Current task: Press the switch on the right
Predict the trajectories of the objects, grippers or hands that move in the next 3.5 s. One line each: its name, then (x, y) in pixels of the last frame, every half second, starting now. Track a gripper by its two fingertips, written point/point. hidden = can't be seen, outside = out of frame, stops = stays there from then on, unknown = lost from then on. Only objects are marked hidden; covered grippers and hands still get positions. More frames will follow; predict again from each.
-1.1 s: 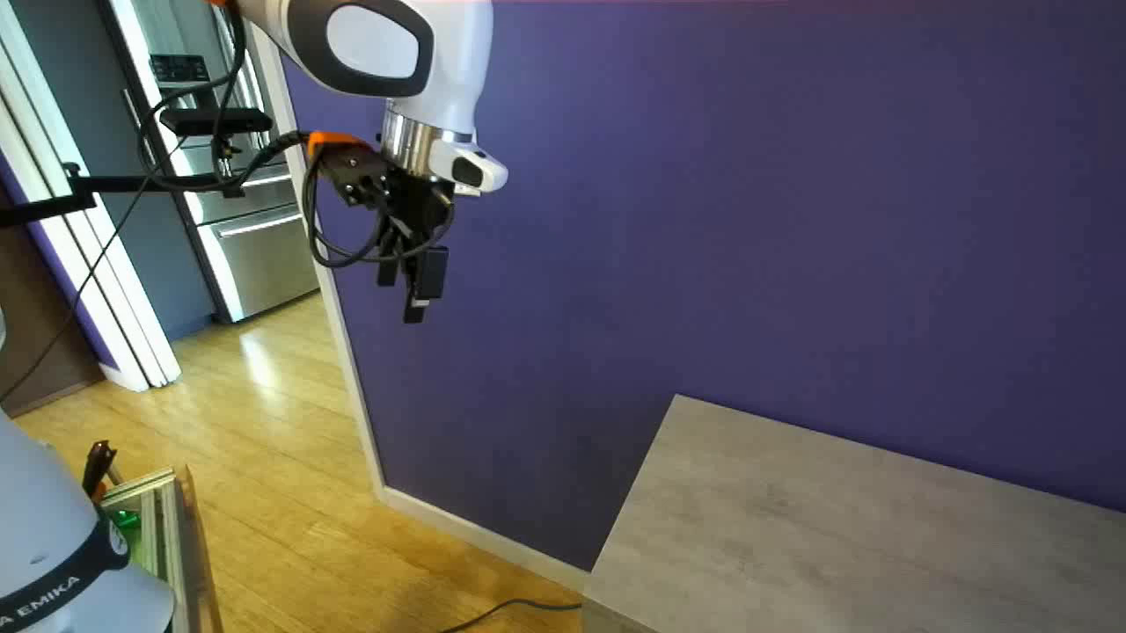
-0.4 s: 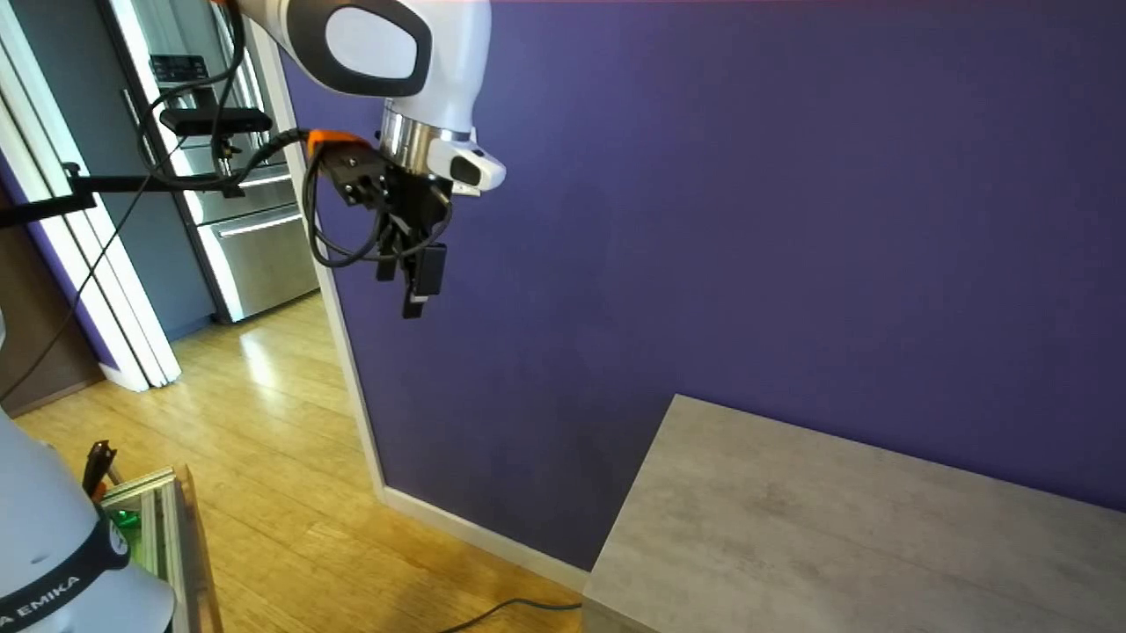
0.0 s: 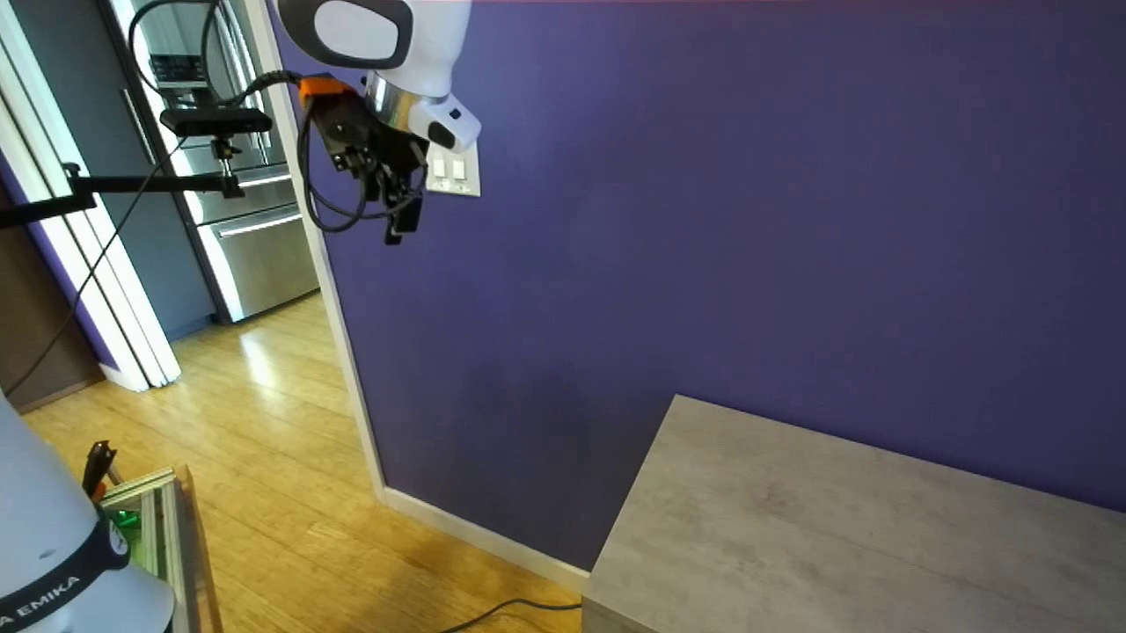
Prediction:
gripper: (392, 247)/(372, 207) (397, 190)/(389, 155) (414, 177)/(413, 168) (441, 180)/(441, 179) (453, 169)/(452, 169) (441, 182)/(440, 181) (411, 215)/(406, 199) (401, 220)/(376, 191)

